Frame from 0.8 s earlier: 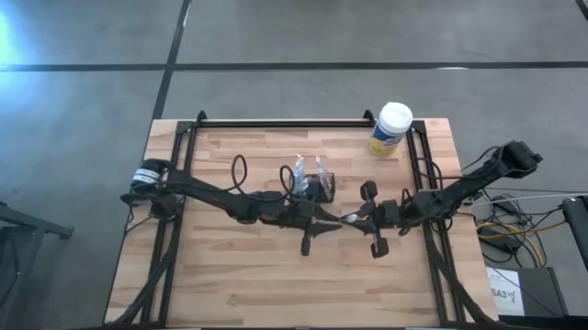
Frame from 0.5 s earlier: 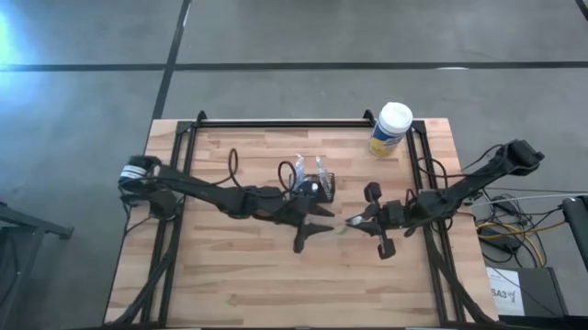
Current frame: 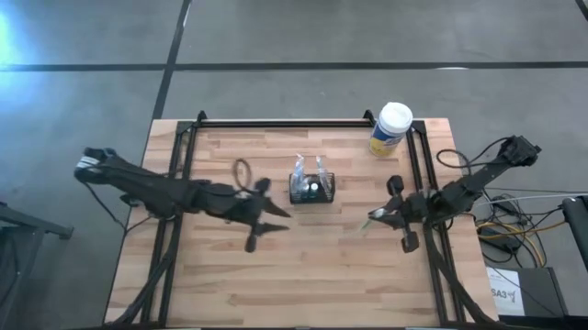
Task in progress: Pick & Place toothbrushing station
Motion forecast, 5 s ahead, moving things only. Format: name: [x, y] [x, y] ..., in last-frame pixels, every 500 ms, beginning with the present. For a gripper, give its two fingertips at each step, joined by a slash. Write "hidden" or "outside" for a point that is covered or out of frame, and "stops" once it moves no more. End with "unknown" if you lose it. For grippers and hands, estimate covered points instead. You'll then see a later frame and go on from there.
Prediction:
green toothbrush in clear wrapper: [370, 220] [386, 209] [387, 204] [376, 196] [349, 180] [334, 178] [329, 180] [327, 181] stops
robot's left gripper: [294, 217]/[292, 228] [252, 213]/[252, 213] [244, 213]/[244, 213] stops
robot's right gripper: [367, 217]/[367, 216] [389, 201]/[389, 201] [388, 198]/[388, 198] [383, 193]/[383, 192] [345, 175]/[345, 175] [334, 170]/[334, 169] [325, 176]/[325, 176] [321, 185]/[324, 180] [324, 185]/[328, 174] [342, 189]/[344, 176] [354, 187]/[354, 185]

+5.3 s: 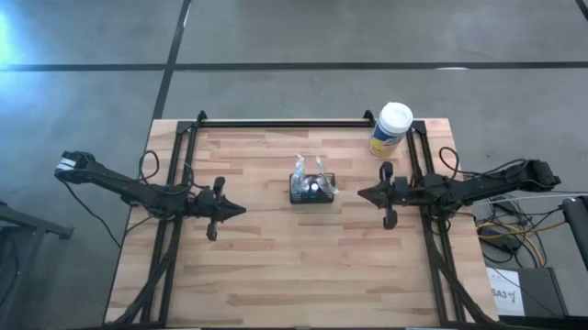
robot's left gripper: [245, 210]/[245, 210] [245, 210]/[245, 210] [245, 210]/[245, 210] [245, 210]/[245, 211] [245, 210]/[245, 210] [245, 210]/[245, 210] [245, 208]/[245, 209] [245, 203]/[245, 203] [242, 190]/[242, 190] [240, 193]/[240, 193] [240, 194]/[240, 194]
robot's right gripper: [357, 192]/[357, 192] [360, 196]/[360, 196] [361, 196]/[361, 196] [360, 201]/[360, 201] [360, 205]/[359, 202] [361, 211]/[358, 201] [360, 206]/[360, 206] [368, 203]/[368, 203] [376, 202]/[376, 202] stops

